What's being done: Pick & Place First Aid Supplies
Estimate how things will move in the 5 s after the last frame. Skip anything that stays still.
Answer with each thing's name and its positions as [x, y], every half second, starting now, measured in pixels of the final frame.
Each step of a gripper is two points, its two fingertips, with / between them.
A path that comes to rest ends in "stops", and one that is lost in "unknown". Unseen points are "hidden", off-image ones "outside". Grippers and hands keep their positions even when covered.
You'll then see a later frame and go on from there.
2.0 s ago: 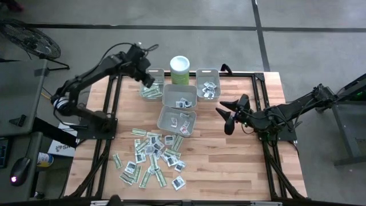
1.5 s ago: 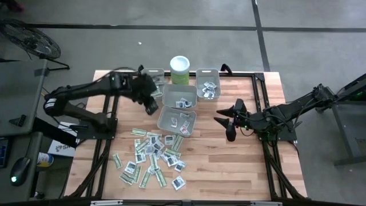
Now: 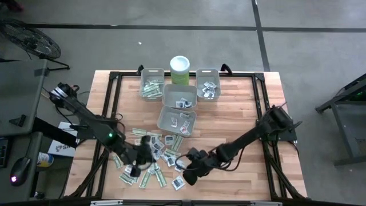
robot's left gripper: [156, 162]/[156, 162] [168, 177]/[168, 177] [173, 185]/[173, 185] [174, 185]/[174, 185] [175, 185]/[175, 185] [175, 183]/[175, 183] [174, 183]/[174, 183] [174, 183]/[174, 183] [174, 183]/[174, 183] [172, 179]/[170, 183] [164, 166]/[162, 170]
robot's right gripper: [184, 173]/[187, 169] [185, 171]/[189, 168] [187, 171]/[191, 168] [187, 172]/[191, 169] [186, 173]/[191, 169] [185, 180]/[189, 177] [181, 182]/[184, 179] [180, 182]/[182, 180] [181, 181]/[182, 181] [182, 179]/[182, 179] [184, 177]/[184, 177]

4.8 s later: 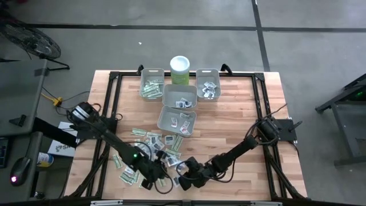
square white wipe packet: [178, 181] [184, 177] hidden hidden hidden hidden [217, 84] [213, 84] [209, 85] stops
robot's left gripper: [166, 171]/[164, 175] [160, 156]/[158, 160] [152, 142]/[151, 147] [143, 133]/[142, 137] [142, 126]/[142, 130] [147, 117]/[148, 120] [151, 108]/[152, 111] [151, 108]/[152, 111] [151, 105]/[152, 108] [150, 106]/[152, 108] [151, 110]/[152, 113]
robot's right gripper: [183, 179]/[183, 179] [188, 176]/[188, 176] [196, 175]/[196, 175] [209, 164]/[209, 164] [224, 145]/[224, 145] [228, 113]/[228, 113] [224, 93]/[224, 93] [218, 83]/[218, 83] [212, 82]/[212, 82] [210, 82]/[211, 81] [209, 81]/[212, 79]

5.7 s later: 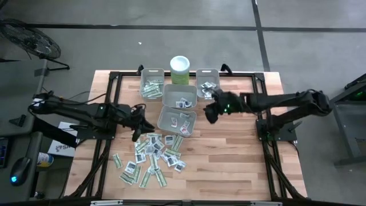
robot's left gripper: [154, 129]/[154, 132] [157, 147]/[157, 150] [164, 162]/[163, 166] [176, 168]/[176, 168] [176, 167]/[176, 167] [176, 166]/[176, 166] [176, 166]/[176, 166] [176, 166]/[176, 166] [176, 167]/[176, 167] [176, 167]/[176, 167] [172, 166]/[172, 169]
robot's right gripper: [203, 110]/[206, 107] [201, 133]/[204, 130] [191, 158]/[194, 156] [191, 159]/[193, 158] [191, 159]/[193, 157] [190, 159]/[193, 158] [190, 163]/[192, 162] [185, 166]/[187, 164] [183, 168]/[186, 166] [184, 165]/[184, 165] [186, 166]/[187, 166]

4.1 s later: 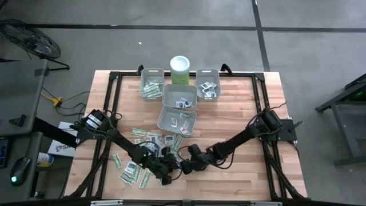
square white wipe packet: [181, 166] hidden hidden hidden hidden hidden [213, 93] stops
robot's left gripper: [176, 167]/[176, 167] [176, 167]/[176, 167] [170, 164]/[170, 167] [165, 149]/[166, 152] [170, 143]/[170, 146] [173, 130]/[174, 133] [173, 126]/[175, 129] [172, 127]/[173, 129] [175, 142]/[176, 144] [174, 147]/[174, 150] [175, 144]/[176, 147]
robot's right gripper: [183, 167]/[185, 166] [184, 165]/[184, 165] [189, 167]/[189, 167] [209, 143]/[209, 143] [219, 97]/[219, 97] [213, 83]/[213, 83] [213, 85]/[213, 85] [212, 84]/[214, 82] [212, 90]/[214, 87] [213, 107]/[216, 105] [215, 122]/[217, 120]

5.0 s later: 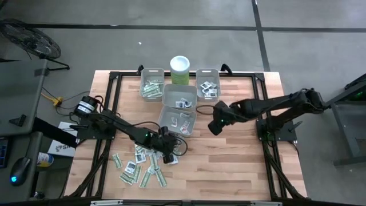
green wrapped bandage: [177, 144] [177, 148] [176, 153] stops
square white wipe packet: [172, 160] [170, 164] [169, 168] [168, 170] [168, 170] [168, 170] [167, 170] [165, 171] stops
robot's left gripper: [175, 144]/[176, 147] [175, 148]/[175, 151] [171, 158]/[170, 161] [170, 160]/[169, 163] [170, 160]/[169, 163] [170, 160]/[170, 163] [170, 160]/[170, 163] [171, 160]/[170, 163] stops
robot's right gripper: [215, 122]/[217, 120] [216, 131]/[218, 128] [206, 141]/[208, 139] [185, 157]/[187, 156] stops

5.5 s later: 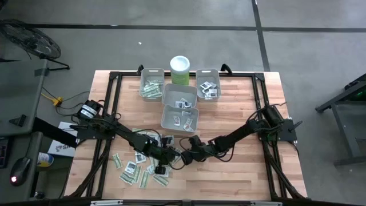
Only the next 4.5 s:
green wrapped bandage: [176, 156] [176, 155] [176, 155] [176, 155] [177, 157] [178, 156] [187, 143] [188, 128] [189, 120] [190, 112]
robot's left gripper: [172, 158]/[171, 160] [172, 158]/[171, 160] [172, 158]/[171, 160] [173, 157]/[172, 160] [173, 156]/[172, 159] [169, 148]/[168, 151] [164, 135]/[164, 138] [169, 123]/[169, 126] [181, 113]/[183, 118] [185, 106]/[188, 115]
robot's right gripper: [181, 156]/[184, 154] [181, 154]/[183, 153] [181, 154]/[182, 154] [182, 155]/[182, 154] [183, 154]/[183, 154] [184, 153]/[184, 153] [193, 139]/[193, 139] [194, 124]/[194, 124] [196, 116]/[196, 116] [197, 109]/[197, 109]

